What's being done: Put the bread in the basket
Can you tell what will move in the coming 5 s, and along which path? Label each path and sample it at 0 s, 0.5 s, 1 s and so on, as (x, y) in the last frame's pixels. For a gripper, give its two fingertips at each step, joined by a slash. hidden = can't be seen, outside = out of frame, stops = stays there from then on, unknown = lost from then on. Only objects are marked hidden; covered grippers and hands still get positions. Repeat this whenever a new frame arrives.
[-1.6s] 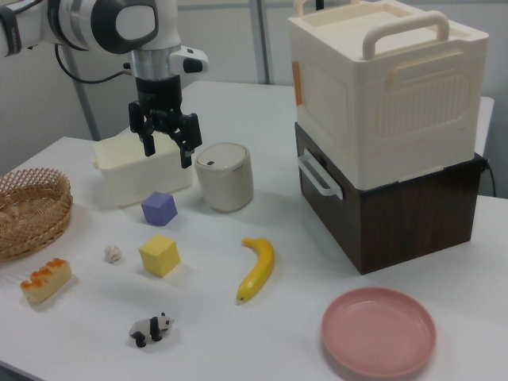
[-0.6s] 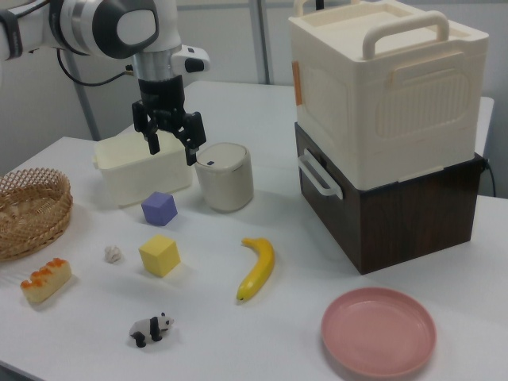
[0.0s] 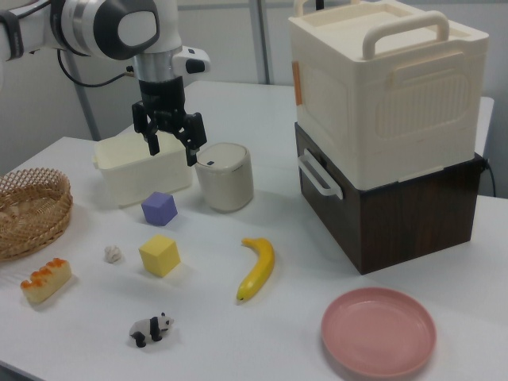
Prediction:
gripper: (192, 165)/(157, 155) (191, 165)/(157, 155) (183, 166)/(149, 158) (156, 174)/(120, 166) (109, 189)/(70, 182) (86, 209)/(46, 202) (65, 239)/(32, 233) (61, 258)/(31, 250) (56, 268)/(27, 261) (52, 277)/(22, 270) (56, 286)/(27, 280)

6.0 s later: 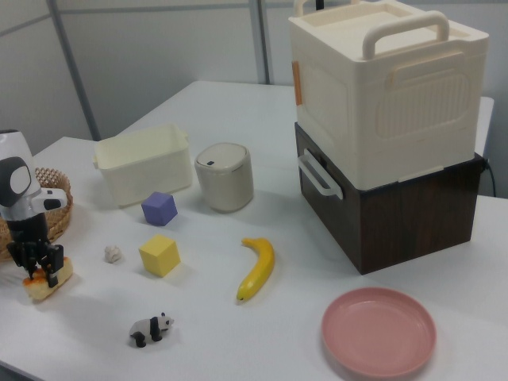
bread with orange topping: (48, 279) (45, 262) (63, 232) (82, 203) (99, 179) (113, 179) (126, 178) (121, 176) (86, 172) (51, 167) (19, 168)
gripper: (52, 286)/(36, 283) (51, 272)/(35, 269) (52, 248)/(34, 245) (77, 210)/(60, 207) (112, 186)/(93, 183) (140, 186)/(120, 184) (145, 187)/(125, 186) (144, 182)/(124, 181) (108, 177)/(89, 178) (63, 170)/(43, 171) (21, 175)/outside

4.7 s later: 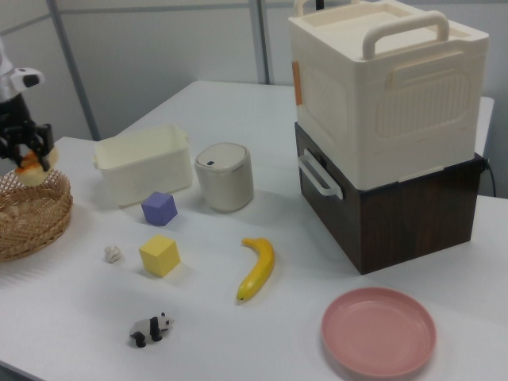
bread with orange topping: (37, 165) (7, 171) (1, 177) (1, 188) (4, 201) (8, 214) (11, 223) (14, 222) stops
gripper: (47, 169)/(26, 171) (13, 175)/outside (4, 178)/outside (7, 188)/outside (15, 215)/outside (19, 222)/(0, 225) (28, 226)/outside (28, 217)/outside (19, 175)/outside (16, 140)/outside (30, 142)/outside

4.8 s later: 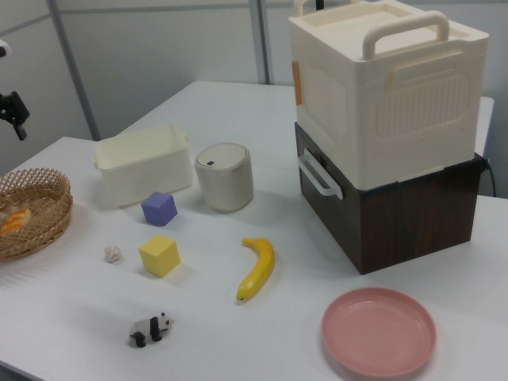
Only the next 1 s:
gripper: (22, 138)/outside (67, 139)/(32, 138) (135, 148)/(105, 142)

